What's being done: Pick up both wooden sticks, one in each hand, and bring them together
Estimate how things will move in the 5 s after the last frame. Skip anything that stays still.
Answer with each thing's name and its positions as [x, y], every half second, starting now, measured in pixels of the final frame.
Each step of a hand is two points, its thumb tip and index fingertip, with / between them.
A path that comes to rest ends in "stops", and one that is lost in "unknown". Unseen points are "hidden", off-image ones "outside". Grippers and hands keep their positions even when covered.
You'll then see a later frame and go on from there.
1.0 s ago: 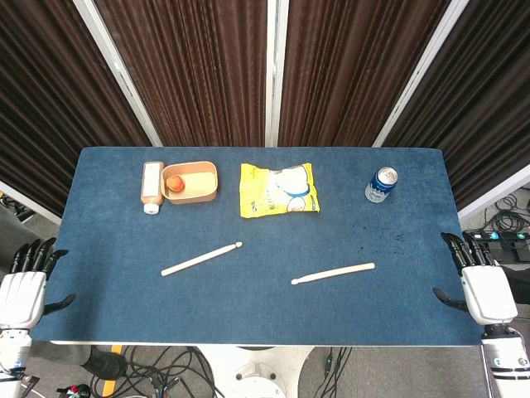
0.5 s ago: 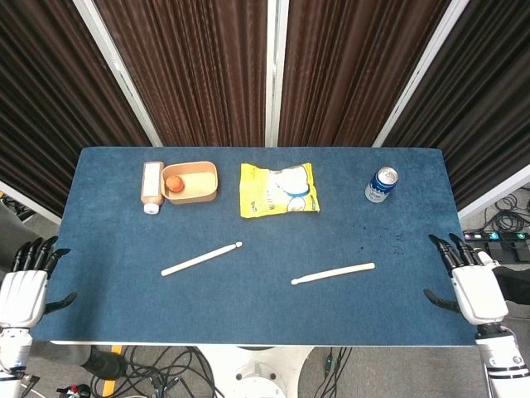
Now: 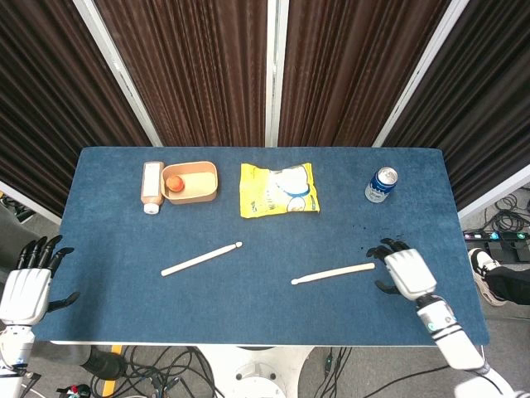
wooden drumstick: [202, 259] [202, 259] [202, 259] [202, 259] [202, 259] [202, 259] [202, 259] [202, 259] [202, 258] [205, 247] [232, 236]
wooden drumstick: [333, 273] [333, 273] [333, 273] [334, 267] [350, 241] [377, 222] [379, 226] [380, 227] [378, 229] [367, 239] [322, 247]
left robot hand: [79, 294]/[74, 250] [79, 294]/[73, 250] [79, 295]/[74, 251] [89, 287]/[86, 244] [127, 267]/[132, 232] [173, 269]/[179, 244] [176, 269]/[186, 254] [176, 269]/[185, 257] [176, 269]/[183, 258] [178, 269]/[185, 259] [201, 262]/[208, 251]
right robot hand: [376, 282]/[368, 255] [358, 275]/[351, 260] [356, 274]/[350, 262] [358, 269]/[353, 257] [377, 247]/[374, 234] [403, 232]/[402, 220] [403, 236]/[402, 223] [403, 237]/[402, 225] [402, 238]/[401, 227] [391, 250]/[390, 238] [345, 261]/[344, 249]

